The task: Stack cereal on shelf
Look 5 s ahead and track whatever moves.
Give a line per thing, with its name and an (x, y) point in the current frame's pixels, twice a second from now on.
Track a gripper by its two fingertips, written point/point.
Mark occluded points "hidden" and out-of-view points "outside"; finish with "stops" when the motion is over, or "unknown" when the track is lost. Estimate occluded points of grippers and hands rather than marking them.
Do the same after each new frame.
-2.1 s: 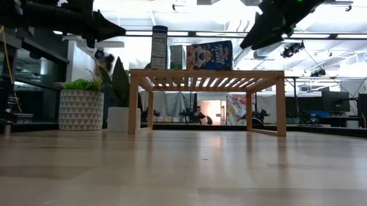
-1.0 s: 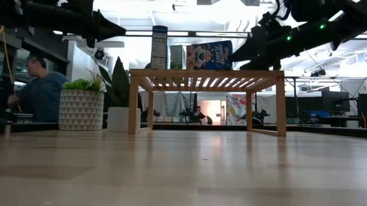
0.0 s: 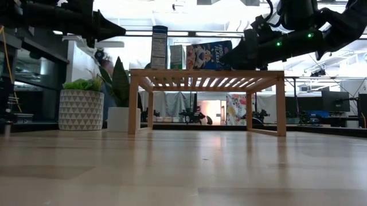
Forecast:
blue Frosted Flakes box: (209, 55) (208, 53) (208, 32) (201, 37) (194, 48) (188, 49) (182, 51) stops
robot's right gripper: (220, 60)/(227, 67) (221, 60)/(225, 64) (219, 35)/(223, 38) (218, 31)/(222, 32) (204, 39)/(208, 41) (200, 38)/(204, 41) (191, 37)/(198, 40) (194, 27)/(199, 30) (217, 45)/(219, 46) (210, 42)/(211, 44) (198, 65)/(198, 65)

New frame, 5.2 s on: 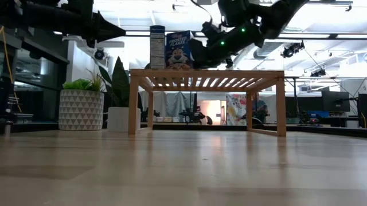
blue Frosted Flakes box: (179, 51) (179, 49) (176, 48) (176, 48) (176, 48) (176, 48) (175, 44) (167, 35) (169, 39) (172, 43) (174, 42)
blue cereal box with nutrition label: (158, 48) (157, 48) (157, 48) (159, 48) (160, 48) (160, 48) (157, 45) (148, 38) (151, 41) (155, 44) (158, 43)
green box: hidden hidden hidden hidden hidden hidden hidden (179, 50) (181, 52) (184, 54) (186, 54)
slatted wooden shelf: (207, 101) (207, 101) (207, 101) (207, 101) (207, 101) (207, 101) (208, 100) (207, 96) (208, 97) (211, 98) (214, 98)
robot's left gripper: (125, 33)/(125, 33) (125, 34)/(125, 34) (126, 35)/(126, 35) (144, 52)/(144, 52) (151, 61)/(151, 61) (144, 58)/(144, 58) (140, 67)/(140, 67) stops
robot's right gripper: (190, 67)/(190, 67) (188, 67)/(188, 67) (185, 64)/(185, 64) (185, 64)/(185, 64) (184, 63)/(184, 63) (188, 63)/(188, 63) (191, 69)/(191, 69) (183, 60)/(183, 60) (189, 69)/(189, 69) (189, 70)/(189, 70) (200, 44)/(200, 44)

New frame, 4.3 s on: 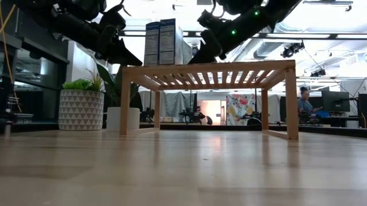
robot's right gripper: (189, 71)/(189, 71) (198, 58)/(198, 58) (183, 29)/(183, 29) (177, 40)/(177, 40) (179, 44)/(179, 44) (202, 32)/(202, 32) (201, 61)/(201, 61) (198, 60)/(198, 60) (196, 61)/(196, 61) (195, 59)/(195, 59) (205, 51)/(205, 51)

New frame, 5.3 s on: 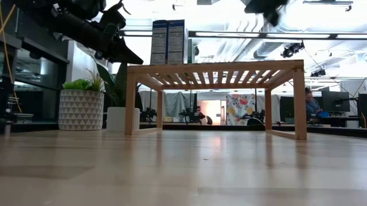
robot's right gripper: (239, 16)/(239, 16) outside outside outside outside outside outside outside outside outside outside

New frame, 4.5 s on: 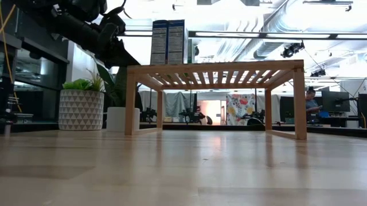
orange box: hidden hidden hidden hidden (233, 7) (240, 21) (254, 21) (278, 25) (281, 42) (274, 49) (267, 50)
robot's right gripper: outside outside outside outside outside (240, 15)/(248, 18) (250, 12)/(258, 15) (285, 22)/(293, 25) (275, 38)/(283, 39) (268, 50)/(277, 50) (263, 50)/(272, 50)

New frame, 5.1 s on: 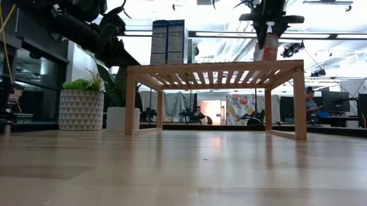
robot's right gripper: (260, 50)/(268, 50) (258, 50)/(266, 51) (257, 50)/(272, 51) (254, 49)/(269, 51) (257, 49)/(273, 51) (266, 36)/(282, 41) outside/(304, 8) outside outside outside outside

